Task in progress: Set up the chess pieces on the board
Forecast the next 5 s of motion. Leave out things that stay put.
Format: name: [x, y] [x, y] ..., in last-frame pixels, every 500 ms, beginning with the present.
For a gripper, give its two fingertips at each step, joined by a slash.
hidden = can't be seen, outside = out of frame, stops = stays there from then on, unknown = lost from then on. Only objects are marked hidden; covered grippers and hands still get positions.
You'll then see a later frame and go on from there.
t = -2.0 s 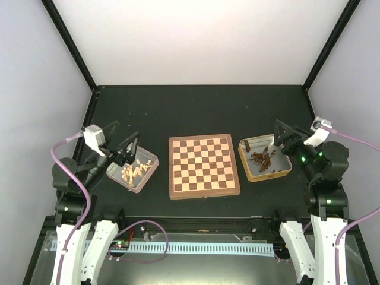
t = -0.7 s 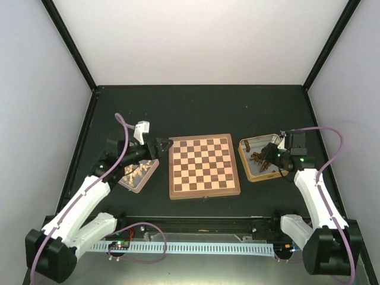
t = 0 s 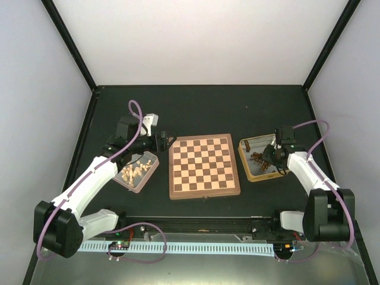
dark brown chess king: [265, 164] [265, 164] hidden hidden hidden hidden hidden [202, 146] hidden hidden hidden
left gripper: [175, 137]/[177, 138] [175, 137]/[177, 138] [169, 133]/[171, 135] [164, 131]/[167, 134] [161, 131]/[163, 133] [157, 130]/[160, 132] stops
right gripper: [264, 155]/[265, 163] [264, 158]/[265, 162] [257, 143]/[256, 147] [239, 139]/[239, 142] [216, 139]/[217, 142] [196, 141]/[198, 143] [196, 145]/[198, 147] [196, 146]/[200, 147] [196, 145]/[200, 145] [194, 144]/[198, 144] [192, 143]/[197, 143]

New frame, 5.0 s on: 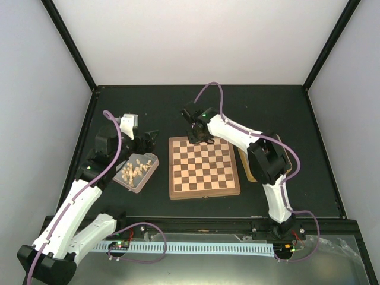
right gripper: [192, 142]/[197, 143] [192, 142]/[196, 143] [192, 142]/[196, 143] [192, 142]/[196, 143] [191, 142]/[196, 143] [191, 142]/[196, 143] [194, 143]/[198, 143] [198, 144]/[203, 143] [197, 143]/[204, 142] [196, 142]/[204, 141] [230, 143]/[233, 146]

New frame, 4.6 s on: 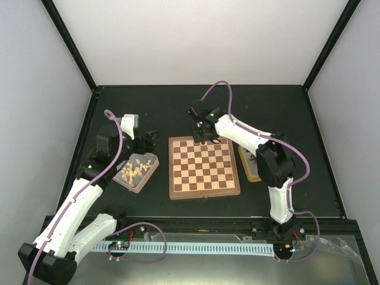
dark brown chess rook: [255, 156] [255, 156] [255, 156] [255, 156] [255, 156] [255, 154] [252, 145] [234, 149] [215, 161] [211, 163] [209, 164]
left gripper: [157, 131]/[159, 132] [160, 132]/[163, 134] [162, 132]/[164, 134] [162, 132]/[164, 134] [162, 132]/[164, 134] [162, 132]/[164, 134] [163, 132]/[166, 134] [193, 149]/[195, 152] [209, 164]/[209, 167] stops
right gripper: [195, 142]/[204, 141] [238, 143]/[240, 148] [255, 146]/[254, 153] [254, 150]/[255, 157] [254, 152]/[255, 156] [255, 151]/[256, 154] [254, 143]/[254, 146] [237, 147]/[237, 151] [218, 158]/[219, 161] [213, 160]/[214, 163] [212, 160]/[213, 164]

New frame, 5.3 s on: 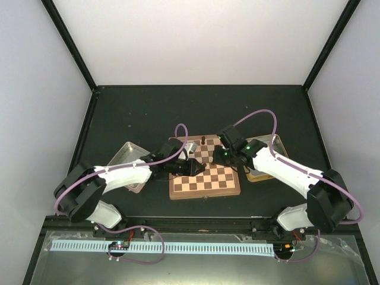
dark brown chess rook: [203, 165] hidden hidden hidden hidden hidden hidden hidden hidden [176, 143] [176, 143]
left gripper: [204, 166]/[205, 168] [175, 183]/[178, 185] [176, 181]/[179, 182] [176, 179]/[179, 181] [179, 155]/[182, 156] [176, 145]/[179, 146] [175, 145]/[179, 146] [174, 143]/[180, 146] [173, 133]/[174, 141] [173, 126]/[170, 137] [172, 125]/[169, 137]
right gripper: [213, 158]/[213, 164] [220, 160]/[221, 166] [222, 164]/[223, 170] [221, 163]/[222, 169] [220, 164]/[221, 170] [219, 164]/[220, 170] [219, 164]/[220, 170] [218, 164]/[219, 170] [213, 164]/[215, 168] [211, 164]/[213, 168] [210, 163]/[212, 167]

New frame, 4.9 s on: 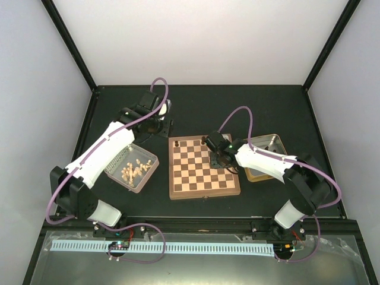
right gripper: [211, 164]/[213, 168] [204, 154]/[207, 157] [202, 146]/[206, 147] [204, 143]/[208, 144] [204, 142]/[209, 142] [215, 142]/[220, 144] [248, 142]/[248, 148] [257, 143]/[259, 149] [259, 145]/[265, 150] [260, 146]/[267, 150] [260, 144]/[265, 148]

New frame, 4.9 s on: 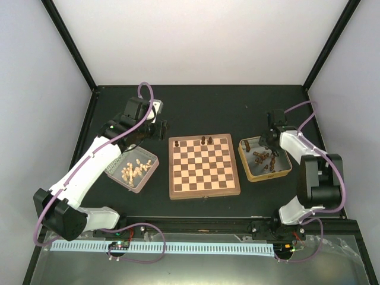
dark brown chess knight: [274, 151] hidden hidden hidden hidden hidden [216, 140] stops
right gripper: [261, 144]/[267, 148] [250, 140]/[252, 143] [221, 141]/[224, 142] [216, 140]/[219, 142] [212, 140]/[217, 141] [211, 140]/[217, 141] [222, 135]/[226, 139] [244, 141]/[244, 148] [250, 153]/[252, 159] [245, 154]/[248, 158] [232, 146]/[235, 150]

